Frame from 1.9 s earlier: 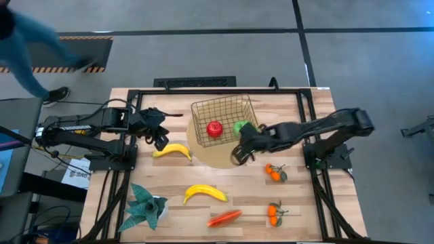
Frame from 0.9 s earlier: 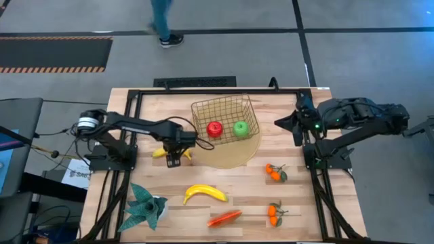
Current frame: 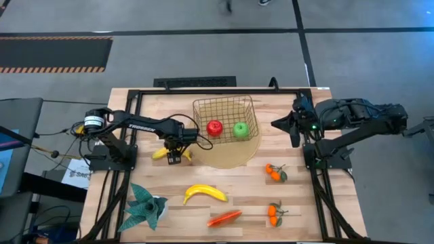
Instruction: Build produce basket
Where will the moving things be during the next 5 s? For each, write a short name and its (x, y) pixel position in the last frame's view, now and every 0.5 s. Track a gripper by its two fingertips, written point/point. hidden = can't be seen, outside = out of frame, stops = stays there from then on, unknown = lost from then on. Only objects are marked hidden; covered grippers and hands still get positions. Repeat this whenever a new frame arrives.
yellow banana: (172, 152) (172, 154) (190, 141) (210, 114) (226, 102) (231, 109) (226, 111) (221, 112) (217, 114) (217, 117) (216, 119)
robot's left gripper: (172, 144)/(174, 153) (172, 150)/(173, 153) (182, 145)/(182, 148) (211, 104)/(212, 107) (226, 100)/(227, 104) (229, 105)/(230, 108) (225, 104)/(226, 107) (214, 108)/(215, 110) (215, 113)/(215, 116) (214, 110)/(217, 117) (222, 103)/(225, 113)

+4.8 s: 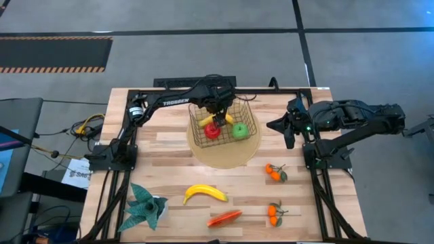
robot's left gripper: (217, 107)/(220, 116) (216, 106)/(220, 117) (206, 116)/(212, 128) (206, 118)/(212, 129) (206, 116)/(211, 128) stops
robot's right gripper: (266, 126)/(266, 125) (269, 131)/(269, 130) (280, 141)/(281, 140) (292, 158)/(293, 156) (291, 166)/(293, 165) (284, 170)/(289, 168) (279, 169)/(287, 167) (273, 166)/(279, 165) (269, 169)/(274, 168) (274, 175)/(279, 173) (278, 176)/(283, 175)

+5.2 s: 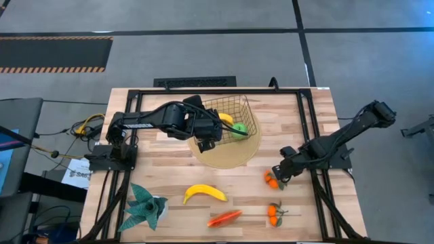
tangerine pair with leaves: (274, 180) (274, 180) (273, 181) (273, 182) (276, 182) (270, 148) hidden hidden hidden (254, 119) (253, 119)
robot's left gripper: (206, 114)/(210, 126) (207, 114)/(211, 126) (207, 114)/(211, 126) (207, 114)/(211, 126) (207, 115)/(211, 127) (219, 116)/(223, 128) (244, 122)/(245, 135) (252, 120)/(255, 133) (251, 114)/(254, 127) (250, 112)/(253, 124) (250, 111)/(253, 123)
robot's right gripper: (279, 178)/(285, 176) (281, 178)/(287, 176) (277, 175)/(283, 175) (273, 174)/(277, 174) (271, 172)/(271, 172) (267, 136)/(267, 136) (268, 111)/(268, 111) (265, 100)/(265, 100) (255, 105)/(255, 105) stops

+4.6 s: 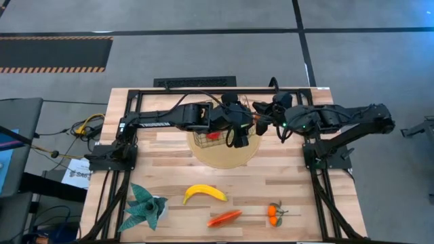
tangerine pair with leaves: (254, 119) (253, 119) hidden (252, 114) (246, 119) (235, 122) (231, 119) (234, 112) (236, 113) stops
robot's left gripper: (250, 111)/(253, 123) (251, 109)/(255, 122) (253, 116)/(253, 116) (252, 115)/(252, 115) (250, 115)/(250, 115) (230, 116)/(230, 116) (224, 117)/(224, 117) (231, 109)/(231, 109) (231, 109)/(231, 109) (230, 115)/(230, 115) (229, 114)/(230, 116)
robot's right gripper: (252, 104)/(252, 104) (252, 104)/(252, 104) (253, 103)/(253, 103) (251, 105)/(252, 104) (251, 104)/(257, 97) (264, 108)/(269, 99) (264, 114)/(269, 105) (264, 113)/(269, 105) (261, 115)/(266, 107) stops

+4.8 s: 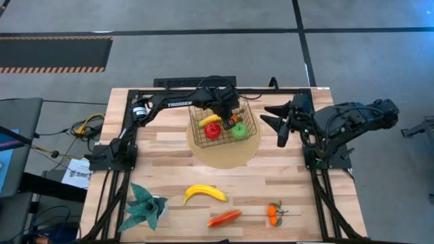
tangerine pair with leaves: (275, 215) (275, 215) (275, 215) (275, 215) (275, 215) hidden hidden (273, 217) (248, 127) (234, 124) (226, 123)
robot's left gripper: (230, 116)/(231, 116) (227, 110)/(229, 114) (203, 106)/(205, 111) (168, 112)/(172, 115) (169, 126)/(172, 129) (172, 128)/(175, 132) (174, 128)/(177, 132) (174, 128)/(177, 132) (182, 137)/(184, 141) stops
robot's right gripper: (260, 116)/(265, 108) (260, 119)/(265, 111) (276, 138)/(281, 133) (288, 169)/(294, 164) (282, 211)/(289, 207) (280, 217)/(286, 211) (280, 215)/(285, 209) (276, 204)/(277, 204) (257, 149)/(257, 149) (230, 120)/(230, 120) (228, 129)/(228, 129)

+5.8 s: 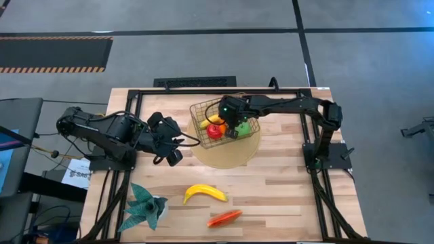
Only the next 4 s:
robot's left gripper: (181, 135)/(184, 139) (181, 134)/(184, 138) (181, 134)/(184, 138) (181, 134)/(184, 138) (181, 134)/(184, 138) (181, 134)/(183, 138) (181, 135)/(183, 139) (184, 144)/(186, 148) (196, 171)/(196, 176)

